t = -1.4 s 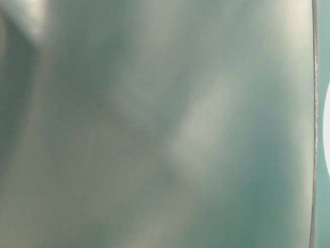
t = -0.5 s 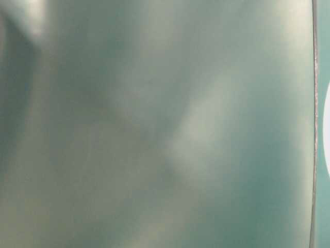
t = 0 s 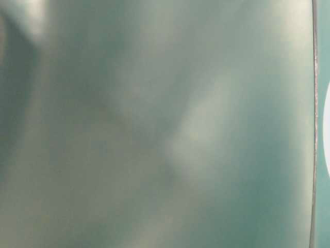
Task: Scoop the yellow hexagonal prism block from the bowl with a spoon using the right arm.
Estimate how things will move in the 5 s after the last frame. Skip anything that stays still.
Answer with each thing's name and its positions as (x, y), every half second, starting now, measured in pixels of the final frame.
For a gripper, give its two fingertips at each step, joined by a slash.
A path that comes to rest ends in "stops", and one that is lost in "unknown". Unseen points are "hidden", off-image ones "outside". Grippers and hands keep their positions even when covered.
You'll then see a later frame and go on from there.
red plastic spoon: hidden hidden hidden hidden hidden hidden hidden hidden (321, 20) (316, 35) (312, 50)
robot's right gripper: outside outside outside outside outside outside outside outside (293, 9)/(293, 21) (279, 32)/(283, 37) (299, 53)/(297, 56)

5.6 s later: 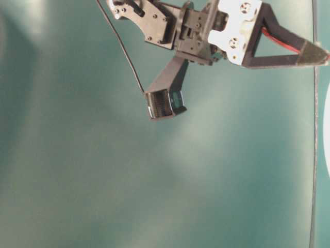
red plastic spoon: (322, 57) (321, 73) (321, 97) (321, 118) (322, 128) (319, 130) (318, 133) (314, 134) (303, 129) (253, 113) (226, 94)
yellow hexagonal prism block: hidden hidden hidden hidden hidden hidden hidden hidden (321, 180) (261, 157) (230, 135)
robot's right gripper: (324, 61)/(319, 63) outside outside/(328, 108) (322, 134)/(316, 127) (312, 137)/(308, 130) (304, 134)/(301, 126) (303, 138)/(300, 129) (306, 140)/(302, 131) (286, 128)/(284, 120) (229, 103)/(236, 98) (199, 75)/(211, 72)

